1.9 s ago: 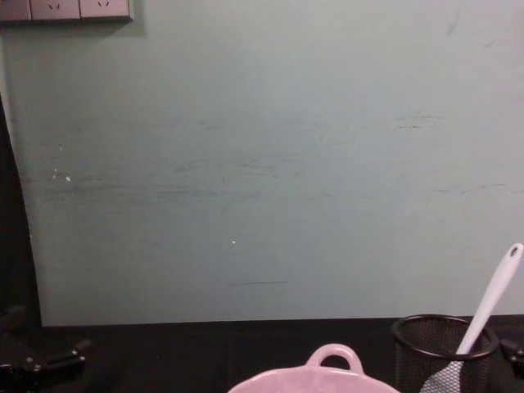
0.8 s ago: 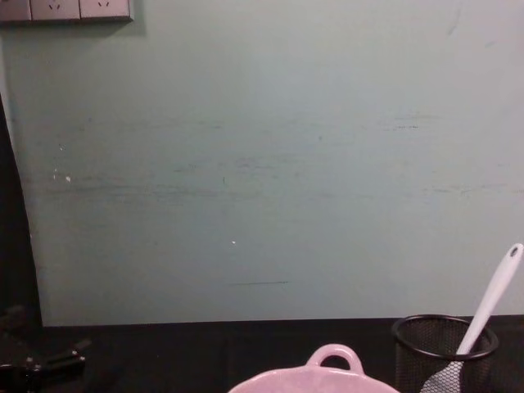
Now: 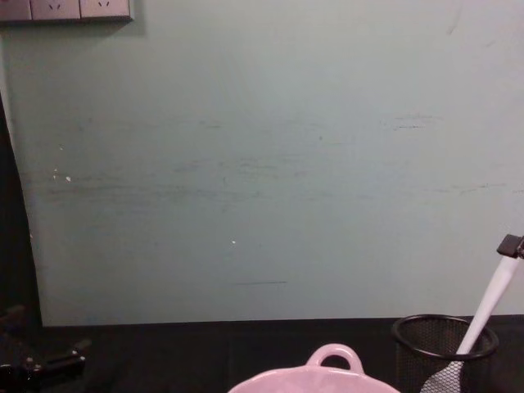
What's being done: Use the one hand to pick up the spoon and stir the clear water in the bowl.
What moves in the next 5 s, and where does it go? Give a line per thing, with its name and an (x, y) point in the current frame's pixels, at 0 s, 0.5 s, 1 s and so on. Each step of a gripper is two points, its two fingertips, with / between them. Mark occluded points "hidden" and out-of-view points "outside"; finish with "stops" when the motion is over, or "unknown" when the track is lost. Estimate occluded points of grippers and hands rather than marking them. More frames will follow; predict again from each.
white spatula spoon: (470, 337) (470, 337) (470, 337) (469, 334) (464, 297) (456, 238) (449, 210) (449, 212) (358, 228) (308, 267) (285, 323)
robot's right gripper: (505, 244)/outside (498, 240)/outside (489, 241)/(515, 270) (495, 247)/(506, 258) (485, 220)/(490, 223) (454, 134)/(460, 134) (439, 104)/(444, 103) (439, 105)/(445, 105) (378, 96)/(384, 96) (271, 193)/(277, 192) (261, 229)/(267, 228)

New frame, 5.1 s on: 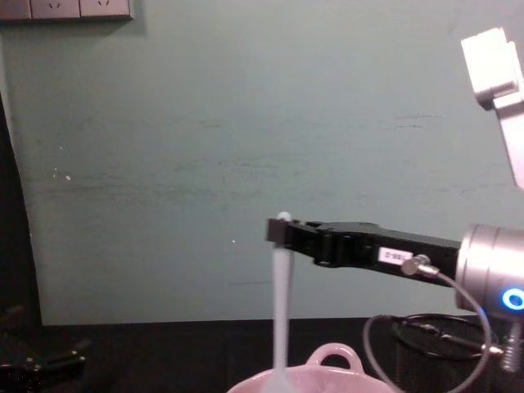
white spatula spoon: (281, 334) (337, 320) (312, 336) (270, 329) (327, 314) (346, 326) (283, 338) (281, 326) (339, 322) (319, 337) (279, 346)
robot's right gripper: (272, 228)/(278, 227) (339, 214)/(344, 213) (290, 231)/(296, 229) (252, 225)/(258, 223) (325, 213)/(331, 212) (347, 220)/(353, 218) (261, 224)/(268, 222) (272, 225)/(278, 224) (349, 214)/(355, 213) (305, 233)/(312, 230) (240, 228)/(247, 225)

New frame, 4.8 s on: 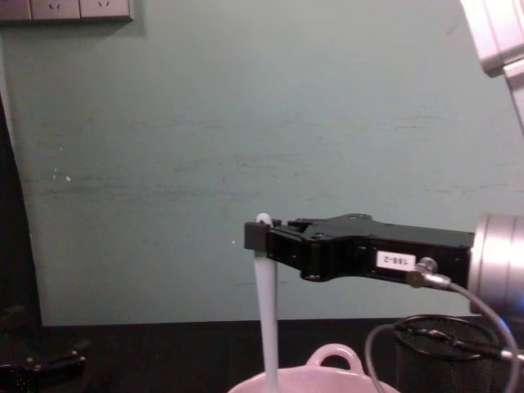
white spatula spoon: (270, 346) (293, 346) (317, 345) (340, 345) (266, 345) (284, 336) (345, 320) (309, 334) (254, 349) (280, 335) (343, 321)
robot's right gripper: (252, 233)/(259, 230) (264, 224)/(271, 222) (341, 224)/(347, 223) (319, 237)/(326, 234) (234, 242)/(241, 239) (271, 235)/(277, 234) (345, 213)/(352, 212) (307, 239)/(313, 236) (231, 241)/(239, 237) (262, 230)/(269, 228) (346, 214)/(352, 213)

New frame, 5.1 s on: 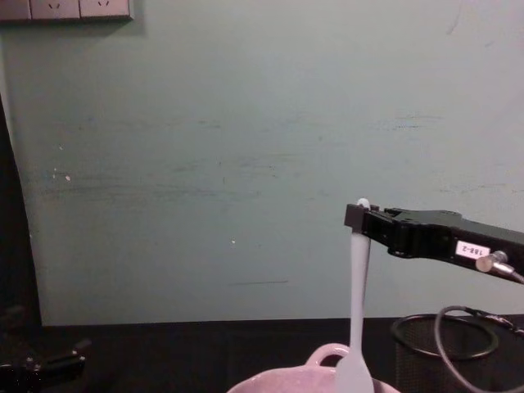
white spatula spoon: (357, 318) (302, 341) (282, 347) (315, 327) (340, 308) (323, 282) (307, 256) (314, 224) (401, 189) (440, 237) (448, 270)
robot's right gripper: (351, 213)/(357, 212) (307, 243)/(314, 240) (222, 242)/(229, 238) (266, 228)/(273, 226) (338, 213)/(344, 211) (299, 230)/(305, 227) (239, 220)/(247, 216) (296, 105)/(303, 103) (394, 76)/(401, 74) (431, 139)/(438, 137) (466, 192)/(473, 192)

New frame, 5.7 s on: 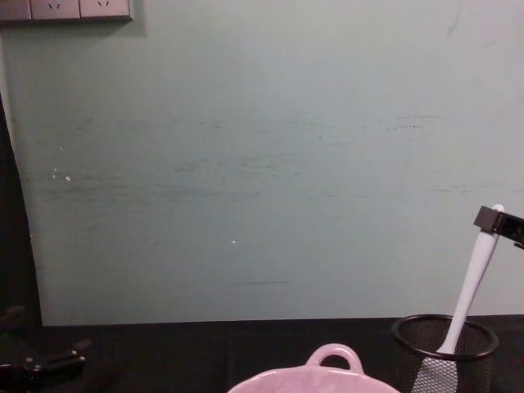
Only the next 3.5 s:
white spatula spoon: (459, 316) (478, 336) stops
robot's right gripper: (483, 216)/(489, 218) (511, 243)/outside outside outside outside (520, 330)/outside (509, 350)/outside (510, 348)/outside

